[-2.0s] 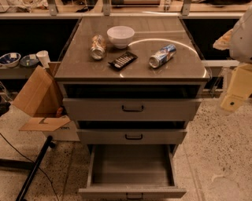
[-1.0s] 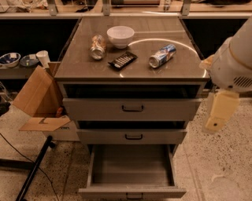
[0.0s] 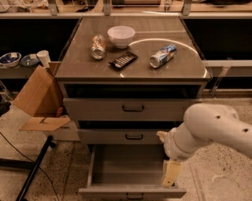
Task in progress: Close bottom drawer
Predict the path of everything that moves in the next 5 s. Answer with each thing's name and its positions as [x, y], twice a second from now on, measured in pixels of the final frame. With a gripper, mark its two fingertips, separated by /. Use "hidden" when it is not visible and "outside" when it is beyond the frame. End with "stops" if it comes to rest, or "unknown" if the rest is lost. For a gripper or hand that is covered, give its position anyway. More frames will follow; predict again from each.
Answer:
gray bottom drawer with black handle: [132, 172] [132, 172] [132, 172] [132, 172] [132, 172] [132, 172] [132, 172] [132, 177] stops
robot gripper with yellow fingers: [157, 133]/[165, 186] [151, 151]/[157, 197] [146, 158]/[153, 199] [142, 160]/[150, 199] [139, 169]/[149, 199] [140, 180]/[152, 199] [144, 185]/[153, 199] [143, 195]/[150, 199] [144, 198]/[148, 199] stops

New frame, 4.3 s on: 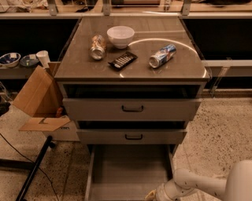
gray bottom drawer with black handle: [132, 179] [132, 179] [132, 179] [132, 179] [132, 178] [132, 177] [132, 175] [132, 173] [132, 172] [132, 170] [132, 169]
robot gripper with yellow fingers: [145, 198]/[147, 199] [145, 198]/[146, 199] [145, 198]/[146, 199] [144, 198]/[145, 199] [143, 197]/[144, 199] [142, 195]/[143, 199] [141, 193]/[142, 199] [140, 190]/[141, 196] [140, 188]/[141, 194] [140, 185]/[140, 191] [139, 181]/[139, 187]

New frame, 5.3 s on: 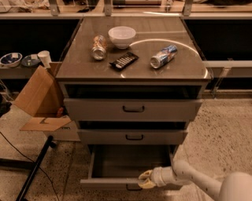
gray bottom drawer with black handle: [132, 167] [131, 165] [131, 163] [131, 161] [131, 159] [131, 157] [131, 155] stops
robot gripper with yellow fingers: [139, 178]/[139, 185] [139, 173]/[138, 179] [139, 168]/[138, 174] [140, 165]/[139, 171] [143, 160]/[142, 165] [146, 154]/[146, 159] [149, 148]/[150, 152] [150, 148]/[151, 152] [150, 148]/[151, 152] [151, 149]/[152, 153] [150, 155]/[151, 158]

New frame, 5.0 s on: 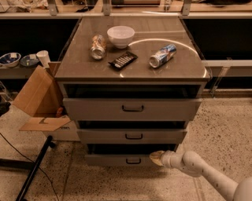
robot gripper with yellow fingers: [150, 155]/[151, 158] [147, 161]/[148, 164] [146, 163]/[147, 165] [147, 162]/[147, 164] [147, 161]/[148, 163] [146, 158]/[147, 161] [146, 155]/[146, 158] [147, 156]/[148, 159] [149, 159]/[150, 162] [151, 163]/[152, 165] [153, 167]/[154, 170]

